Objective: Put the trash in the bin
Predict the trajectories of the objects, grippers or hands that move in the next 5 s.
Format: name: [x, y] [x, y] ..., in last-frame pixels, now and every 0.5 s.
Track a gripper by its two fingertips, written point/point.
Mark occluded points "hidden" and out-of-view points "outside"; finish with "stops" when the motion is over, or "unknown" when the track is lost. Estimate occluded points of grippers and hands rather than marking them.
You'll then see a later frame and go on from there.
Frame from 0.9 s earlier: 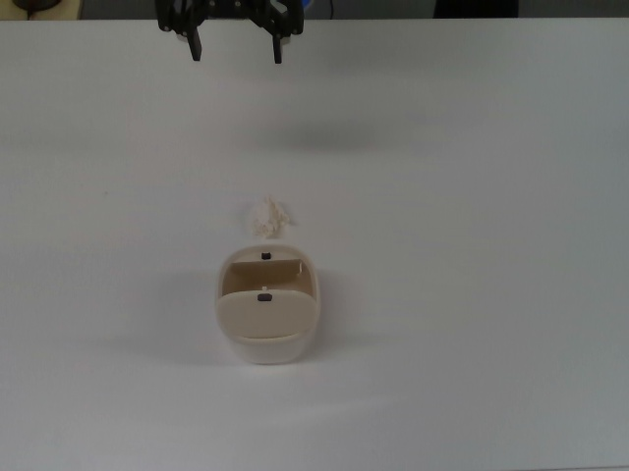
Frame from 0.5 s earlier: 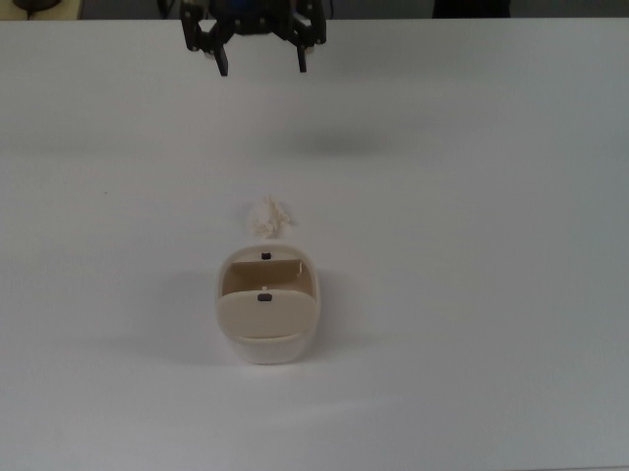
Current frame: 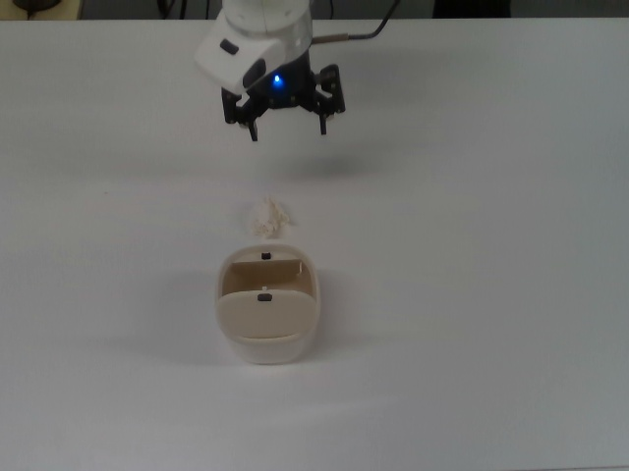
crumpled white tissue: [270, 218] [270, 218] [275, 219] [274, 208] [269, 205] hidden hidden hidden hidden hidden hidden
gripper: [259, 135]/[322, 129] [249, 197]/[305, 192] [260, 216]/[300, 213] [266, 219]/[289, 217] [252, 200]/[278, 199] [254, 257]/[292, 256] [238, 235]/[307, 232] [213, 106]/[285, 108] [194, 51]/[268, 56] [186, 48]/[261, 54] [185, 47]/[261, 53]

